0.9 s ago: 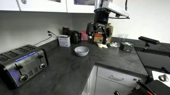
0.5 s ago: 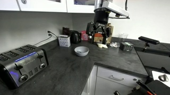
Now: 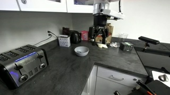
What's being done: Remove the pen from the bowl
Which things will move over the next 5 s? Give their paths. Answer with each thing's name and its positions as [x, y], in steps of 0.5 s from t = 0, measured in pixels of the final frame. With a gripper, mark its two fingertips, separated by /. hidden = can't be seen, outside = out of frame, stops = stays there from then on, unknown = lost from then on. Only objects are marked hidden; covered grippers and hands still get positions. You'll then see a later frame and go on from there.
black and gray pen: [80, 53] [80, 53] [80, 53] [80, 53] [80, 53] [80, 53] [81, 53] [82, 52] [83, 49] [84, 47] [88, 46]
gripper: [103, 44]/[94, 45] [94, 42]/[87, 44] [89, 45]/[83, 48] [85, 46]/[81, 49] [84, 48]/[80, 50] [83, 51]/[80, 53] [83, 53]/[81, 55] [82, 53]/[81, 53] [82, 50]/[81, 51] [83, 47]/[82, 47] [87, 46]/[87, 46]

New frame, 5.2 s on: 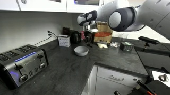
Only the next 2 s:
black and gray pen: [90, 46] [94, 47] [99, 48] [101, 55] [100, 61]
gripper: [89, 46]/[88, 46] [93, 47]/[92, 47] [98, 47]/[97, 47] [101, 55]/[101, 55] [102, 56]/[99, 57]

